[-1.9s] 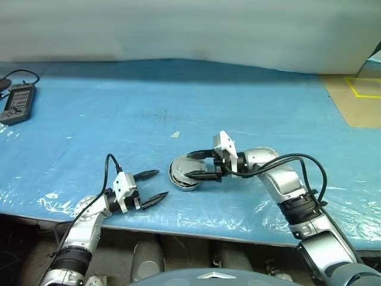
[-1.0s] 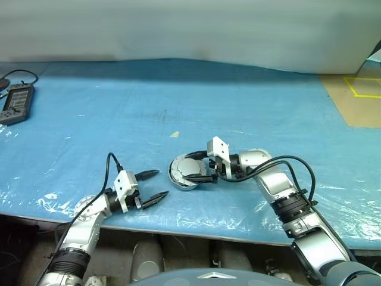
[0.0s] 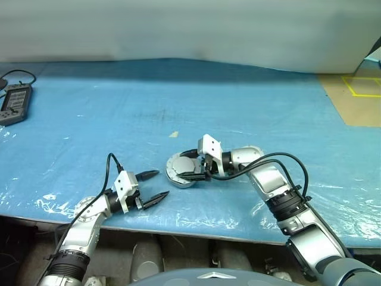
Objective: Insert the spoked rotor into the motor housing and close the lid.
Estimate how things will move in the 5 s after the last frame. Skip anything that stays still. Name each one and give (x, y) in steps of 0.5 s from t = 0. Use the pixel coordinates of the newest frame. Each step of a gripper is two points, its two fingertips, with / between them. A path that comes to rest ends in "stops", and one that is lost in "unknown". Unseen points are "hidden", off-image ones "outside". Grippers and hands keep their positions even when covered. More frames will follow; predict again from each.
left gripper: (160, 172)/(170, 191) (160, 172)/(170, 191) (160, 172)/(170, 192) (159, 172)/(169, 192) (159, 172)/(169, 192) (159, 172)/(169, 192) (154, 159)/(164, 173) (161, 161)/(164, 165) (166, 168)/(168, 170) (168, 169)/(169, 171) (170, 170)/(171, 172)

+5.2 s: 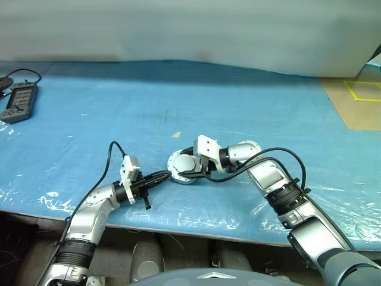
round silver lid: (185, 165) (185, 165) (185, 165) (185, 165) (185, 166) (185, 166) (184, 165) (184, 161) (185, 157) (190, 137) (191, 118)
round silver motor housing: (185, 168) (185, 168) (185, 168) (185, 169) (185, 169) (185, 170) (184, 168) (185, 165) (186, 161) (190, 141) (192, 122)
left gripper: (171, 172)/(172, 173) (170, 164)/(171, 166) (170, 166)/(171, 167) (170, 166)/(172, 167) (171, 165)/(172, 166) (171, 164)/(172, 166) (169, 163)/(170, 164) (163, 153)/(164, 154) (157, 142)/(158, 144) (162, 134)/(162, 138) (168, 124)/(166, 129)
right gripper: (180, 153)/(177, 173) (179, 153)/(177, 174) (183, 146)/(179, 171) (193, 135)/(188, 149) (198, 152)/(197, 153) (196, 160)/(196, 161) (197, 161)/(197, 164) (197, 155)/(198, 159) (198, 149)/(198, 154) (204, 131)/(204, 136) (207, 114)/(206, 120)

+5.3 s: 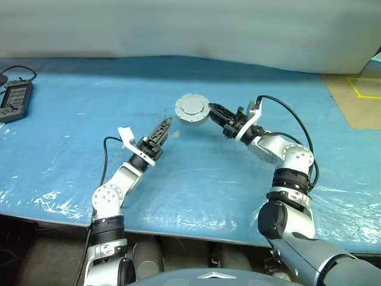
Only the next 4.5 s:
round silver lid: (192, 107) (181, 111) (177, 116) (169, 116) (156, 114) (148, 112) (147, 113) (147, 113) stops
round silver motor housing: (193, 111) (182, 115) (177, 120) (170, 120) (156, 117) (149, 115) (148, 116) (147, 117) stops
left gripper: (171, 117)/(169, 125) (177, 109)/(175, 119) (182, 108)/(180, 119) (175, 107)/(172, 118) (161, 104)/(158, 114) (152, 103)/(149, 112) (141, 104)/(148, 111) (130, 106)/(147, 109) (161, 123)/(174, 138) (177, 133)/(188, 153)
right gripper: (208, 104)/(207, 111) (198, 105)/(197, 112) (193, 108)/(193, 115) (196, 108)/(196, 114) (201, 106)/(202, 111) (206, 106)/(208, 110) (213, 106)/(208, 109) (220, 107)/(208, 109) (230, 121)/(217, 132) (236, 129)/(223, 145)

